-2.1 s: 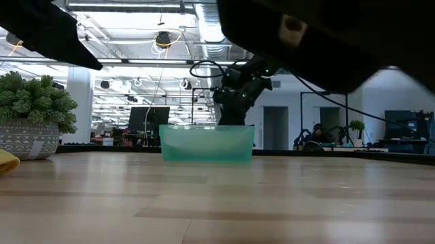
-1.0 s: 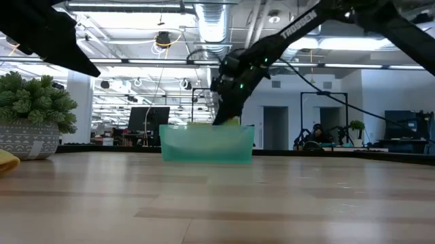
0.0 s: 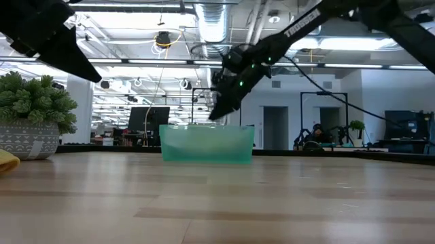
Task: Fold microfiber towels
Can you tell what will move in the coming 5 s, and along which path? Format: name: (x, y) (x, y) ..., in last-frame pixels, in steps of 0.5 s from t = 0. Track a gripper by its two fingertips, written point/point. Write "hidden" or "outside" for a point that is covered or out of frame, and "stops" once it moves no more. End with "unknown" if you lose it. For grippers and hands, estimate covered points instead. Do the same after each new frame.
yellow microfiber towel: (3, 161) (3, 161) (3, 161) (3, 161) (3, 161) (10, 159) (75, 73) (139, 110) (161, 101) (182, 92) (204, 83)
robot's left gripper: (98, 80)/(98, 80) (52, 93)/(52, 93) outside outside outside outside outside (170, 38)/(170, 38) (170, 71)/(162, 81) (155, 120)/(139, 136) (216, 35)/(216, 36)
robot's right gripper: (209, 120)/(211, 121) (207, 68)/(207, 70) (240, 42)/(238, 45) (317, 108)/(308, 109) (312, 148)/(303, 148) (311, 141)/(302, 141) (337, 151)/(329, 150) (351, 136)/(345, 135) (324, 127)/(319, 126) stops

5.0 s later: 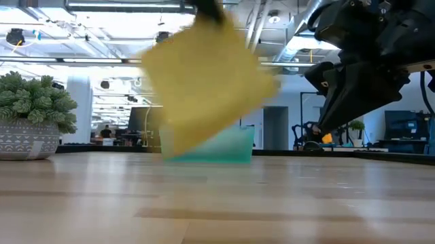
yellow microfiber towel: (204, 83) (208, 104) (212, 126) (216, 145) (221, 152) (226, 160) (234, 163) (246, 164) (257, 164) (263, 166) (266, 169)
robot's left gripper: (216, 35)/(216, 36) (175, 83)/(178, 89) (165, 93)/(169, 106) (212, 108)/(213, 113) outside (228, 52)/(240, 59) (233, 70)/(240, 79) (173, 159)/(171, 168) (192, 117)/(193, 124) (179, 126)/(180, 135) (228, 94)/(233, 101)
robot's right gripper: (325, 128)/(320, 128) (330, 133)/(325, 132) (320, 128)/(316, 128) (318, 127)/(314, 126) (316, 99)/(314, 99) (313, 94)/(311, 94) (292, 87)/(289, 88) (310, 168)/(305, 167) (367, 130)/(352, 131) (351, 185)/(339, 185) (415, 114)/(385, 117)

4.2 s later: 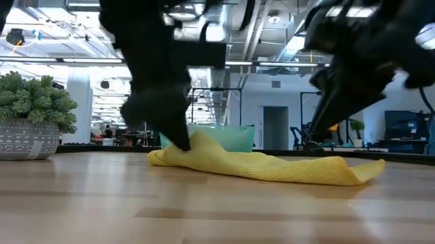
yellow microfiber towel: (262, 165) (264, 167) (267, 170) (268, 172) (270, 169) (230, 158) (167, 163) (170, 185) (200, 185) (222, 189) (227, 189)
robot's left gripper: (187, 139)/(188, 147) (185, 103)/(188, 112) (283, 102)/(290, 105) (322, 166)/(334, 173) (334, 145)/(334, 146) (223, 66)/(223, 67) (23, 45)/(19, 48) (132, 59)/(138, 66) (190, 168)/(194, 174) (107, 73)/(108, 73) (218, 159)/(218, 159)
robot's right gripper: (320, 128)/(315, 127) (355, 175)/(335, 176) outside/(412, 105) (427, 102)/(403, 102) (424, 100)/(400, 100) (400, 91)/(380, 93) (311, 101)/(301, 102) (259, 176)/(252, 172) (343, 185)/(329, 182) (412, 198)/(387, 193) (403, 196)/(380, 192)

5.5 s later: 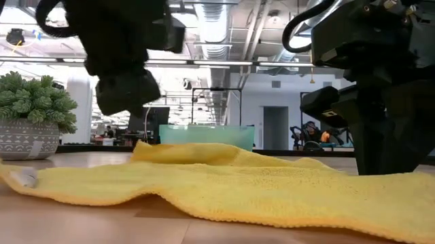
yellow microfiber towel: (231, 183) (234, 186) (238, 188) (238, 187) (236, 190) (243, 191) (255, 190) (237, 189) (230, 189) (220, 197) (220, 199)
robot's left gripper: (142, 118)/(142, 118) (178, 128)/(178, 128) (183, 136)/(183, 136) (194, 154)/(194, 154) (212, 119)/(212, 119) (194, 187)/(194, 187) (177, 145)/(177, 145) (145, 174)/(145, 174) (156, 136)/(156, 136) (109, 181)/(109, 181) (147, 145)/(147, 145)
robot's right gripper: (399, 196)/(376, 192) outside/(409, 199) outside outside outside/(431, 196) (346, 150)/(342, 148) (401, 165)/(396, 166) (410, 186)/(407, 186) (382, 140)/(377, 140) (331, 182)/(329, 181) (324, 141)/(323, 141)

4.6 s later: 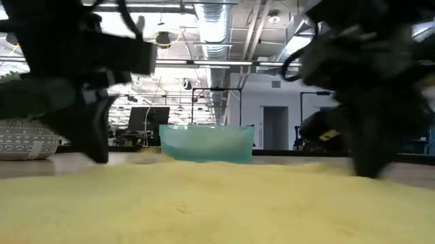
yellow microfiber towel: (217, 199) (221, 199) (224, 199) (228, 199) (228, 199) (228, 199) (228, 199) (228, 199) (226, 198) (224, 196) (223, 194)
robot's left gripper: (103, 167)/(103, 167) (156, 151)/(156, 151) (150, 173)/(150, 173) (166, 126)/(166, 126) (143, 163)/(143, 163) (147, 141)/(147, 141) (150, 155)/(150, 155) (145, 142)/(145, 142) (151, 162)/(151, 162) (145, 155)/(145, 155) (155, 144)/(155, 144)
robot's right gripper: (362, 189)/(357, 189) (333, 149)/(332, 149) (352, 176)/(350, 175) (322, 148)/(322, 148) (333, 175)/(332, 174) (330, 172)/(329, 171) (329, 172)/(328, 170) (329, 168)/(327, 167) (331, 167)/(329, 166) (331, 164)/(330, 164) (318, 156)/(317, 155)

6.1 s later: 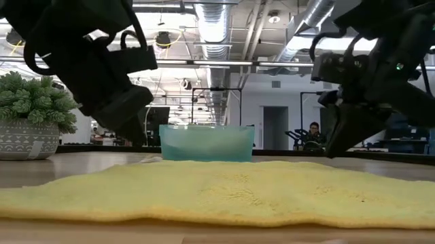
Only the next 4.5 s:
yellow microfiber towel: (220, 188) (218, 183) (217, 182) (217, 182) (218, 182) (223, 182) (227, 181) (228, 180) (227, 181) (217, 186)
robot's left gripper: (142, 142)/(142, 142) (139, 161)/(139, 161) (160, 112)/(160, 112) outside (37, 179)/outside (62, 165)/(60, 167) (88, 141)/(87, 141) (87, 141)/(87, 141) (84, 143)/(84, 143) outside
robot's right gripper: (328, 157)/(327, 157) (319, 168)/(318, 167) (313, 152)/(313, 152) (316, 151)/(315, 150) (316, 151)/(315, 150) (400, 124)/(385, 126) outside outside/(411, 184) outside outside

